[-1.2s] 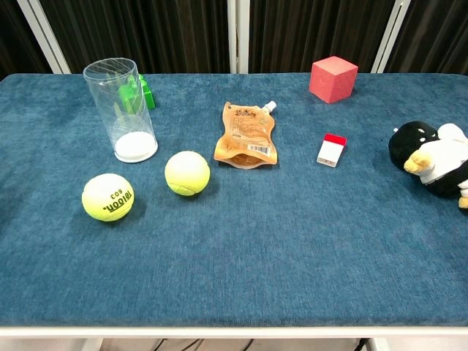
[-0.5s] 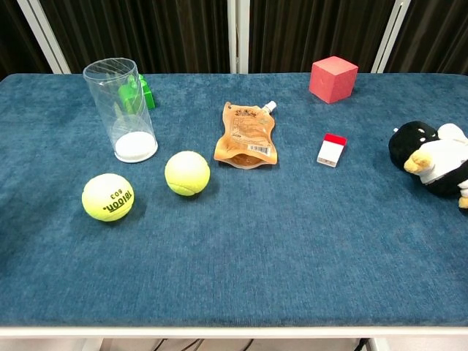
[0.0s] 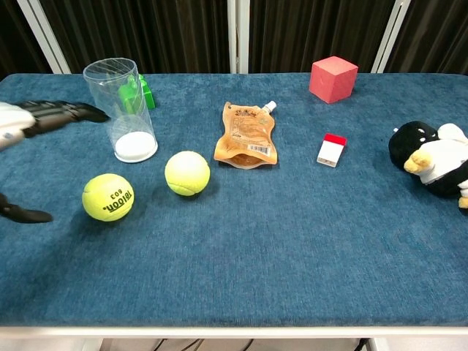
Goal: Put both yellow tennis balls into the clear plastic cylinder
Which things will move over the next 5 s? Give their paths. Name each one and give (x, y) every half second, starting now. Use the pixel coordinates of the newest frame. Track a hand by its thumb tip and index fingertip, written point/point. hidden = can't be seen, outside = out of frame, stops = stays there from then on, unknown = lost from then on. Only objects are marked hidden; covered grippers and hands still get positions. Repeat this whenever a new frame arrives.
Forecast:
yellow tennis ball with black lettering: (107, 197) (107, 197) (100, 200) (73, 154) (61, 57) (76, 31) (107, 83) (133, 134) stops
left robot hand: (51, 218)/(108, 118) (87, 232)/(137, 154) (99, 232)/(130, 181) (85, 185)/(104, 140) (79, 92)/(90, 46) (94, 63)/(101, 18) (105, 71)/(118, 22) (124, 90)/(150, 38) (162, 156)/(194, 110) (170, 186)/(200, 146) (176, 201)/(203, 164)

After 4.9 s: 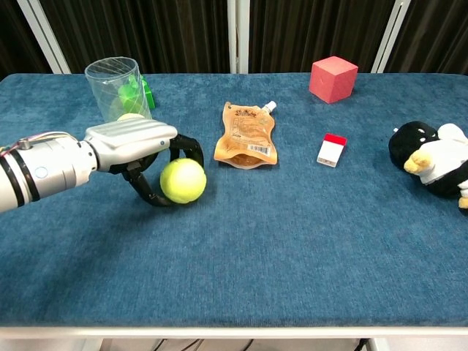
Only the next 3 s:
plain yellow tennis ball: (183, 181) (192, 166) (120, 29) (82, 39) (110, 75) (125, 97) (123, 98)
left robot hand: (174, 203)/(201, 168) (184, 192)/(209, 149) (120, 63)/(139, 15) (83, 67)/(94, 20) (87, 70)/(96, 27) outside outside

